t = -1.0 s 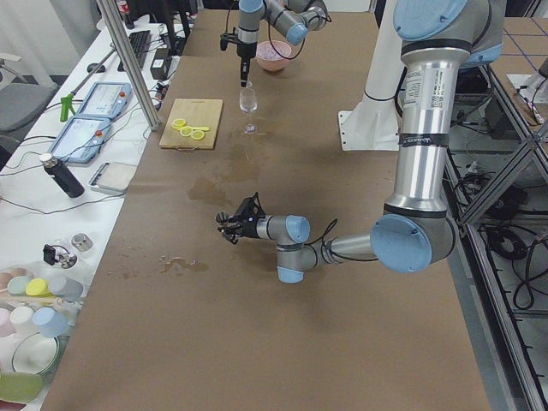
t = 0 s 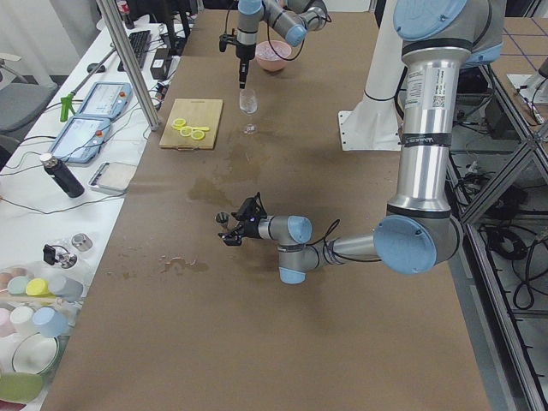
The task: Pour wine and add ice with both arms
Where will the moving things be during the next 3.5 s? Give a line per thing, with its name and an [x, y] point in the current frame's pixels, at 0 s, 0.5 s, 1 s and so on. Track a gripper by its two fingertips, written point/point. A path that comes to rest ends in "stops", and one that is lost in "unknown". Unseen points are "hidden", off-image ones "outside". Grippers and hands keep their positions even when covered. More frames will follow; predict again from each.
robot's left gripper: [219, 234]/[232, 216] [228, 237]/[241, 218] [237, 231]/[250, 212] [216, 221]/[226, 198] [180, 208]/[192, 184] [171, 213]/[182, 187] [160, 237]/[173, 210] [160, 252]/[172, 224]
robot's right gripper: [240, 90]/[240, 86] [238, 89]/[240, 81] [244, 70]/[245, 62] [259, 40]/[259, 31] [262, 18]/[262, 7] [261, 6]/outside [259, 10]/[260, 2] [261, 12]/[262, 5]

